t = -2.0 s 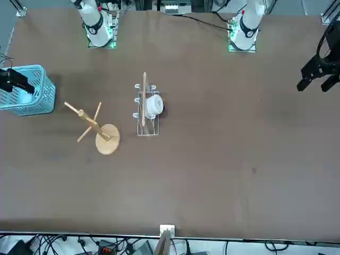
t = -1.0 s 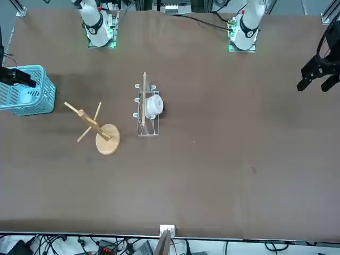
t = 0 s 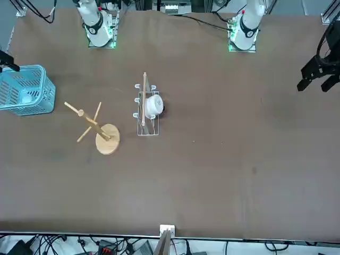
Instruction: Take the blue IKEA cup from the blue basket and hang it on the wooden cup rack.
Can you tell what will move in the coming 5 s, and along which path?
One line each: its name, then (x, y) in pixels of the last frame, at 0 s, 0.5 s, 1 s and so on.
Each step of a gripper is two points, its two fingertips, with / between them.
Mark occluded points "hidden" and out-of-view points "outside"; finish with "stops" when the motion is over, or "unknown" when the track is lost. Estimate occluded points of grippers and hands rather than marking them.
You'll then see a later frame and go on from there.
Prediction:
left gripper: (19, 70)/(2, 71) (23, 72)/(6, 75) (27, 82)/(11, 88) (29, 89)/(14, 97) (33, 94)/(19, 102) (35, 97)/(22, 104) stops

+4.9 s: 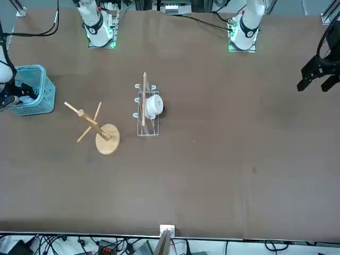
light blue plastic cup: (25, 96) (25, 96) (25, 96) (25, 96) (25, 96) (25, 96) (25, 96) (23, 95) (19, 92) (16, 88) (12, 86)
left gripper: (37, 98)/(23, 105) (37, 97)/(22, 103) (36, 97)/(22, 103) (37, 97)/(22, 103) (36, 97)/(22, 103) (35, 98)/(22, 103) (34, 97)/(21, 103) (31, 95)/(18, 102) (25, 89)/(12, 97) (19, 83)/(6, 92) (15, 78)/(2, 89)

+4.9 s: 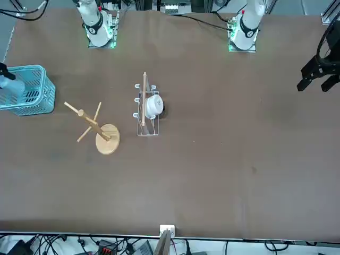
light blue plastic cup: (13, 86) (9, 87) (4, 88) (4, 90) (10, 92) (19, 97) (33, 106) (47, 116) (53, 114) (58, 113) (64, 113)
left gripper: (15, 78)/(2, 89) outside outside outside (7, 77)/(0, 96) (17, 84)/(5, 101) (32, 94)/(20, 108) (47, 104)/(35, 115) (53, 103)/(40, 114) (59, 102)/(46, 112) (65, 101)/(52, 112)

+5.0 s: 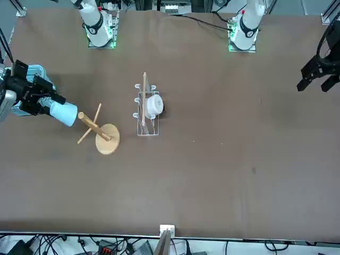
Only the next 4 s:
light blue plastic cup: (64, 113) (66, 113) (68, 109) (74, 109) stops
left gripper: (65, 101)/(52, 112) (67, 101)/(54, 113) (69, 101)/(58, 116) (66, 101)/(55, 116) (49, 87)/(35, 101) (28, 76)/(8, 83) (26, 80)/(18, 81) (31, 82)/(27, 85) (33, 83)/(32, 87)

